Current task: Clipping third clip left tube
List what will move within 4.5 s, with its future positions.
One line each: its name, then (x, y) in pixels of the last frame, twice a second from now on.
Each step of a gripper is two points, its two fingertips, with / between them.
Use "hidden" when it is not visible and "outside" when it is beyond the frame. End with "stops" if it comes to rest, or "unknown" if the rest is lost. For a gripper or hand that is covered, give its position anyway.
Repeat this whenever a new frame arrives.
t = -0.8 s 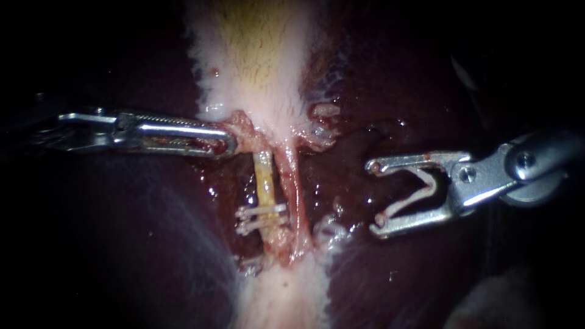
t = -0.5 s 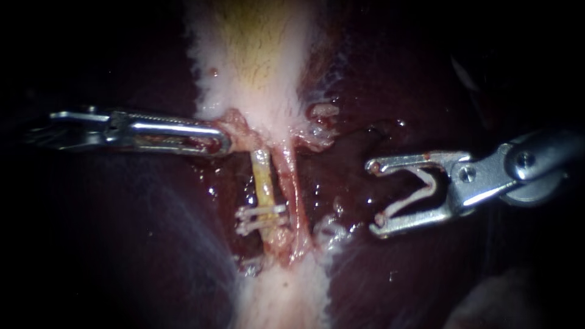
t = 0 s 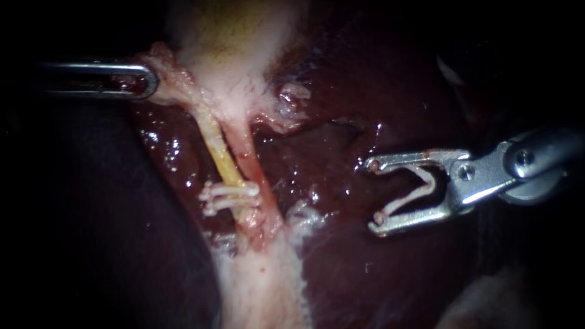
white surgical clip: (409, 187) (356, 185) (306, 172) (268, 166) (254, 166) (239, 167) (224, 166) (219, 164) (219, 155) (219, 142)
pale yellow gallbladder: (230, 49) (234, 58) stops
yellow duct with clips: (226, 167) (232, 177) (232, 178) (232, 180) (231, 180) (231, 180) (232, 178) (232, 178) (233, 177) (235, 174)
left gripper: (157, 78)/(155, 85) (167, 101)/(165, 107) stops
right gripper: (366, 164)/(370, 228) (314, 163)/(305, 222) (272, 151)/(260, 205) (239, 149)/(225, 198) (226, 149)/(214, 196) (213, 151)/(203, 196) (194, 149)/(184, 197) (183, 148)/(174, 198) (181, 146)/(178, 180) (179, 142)/(183, 154)

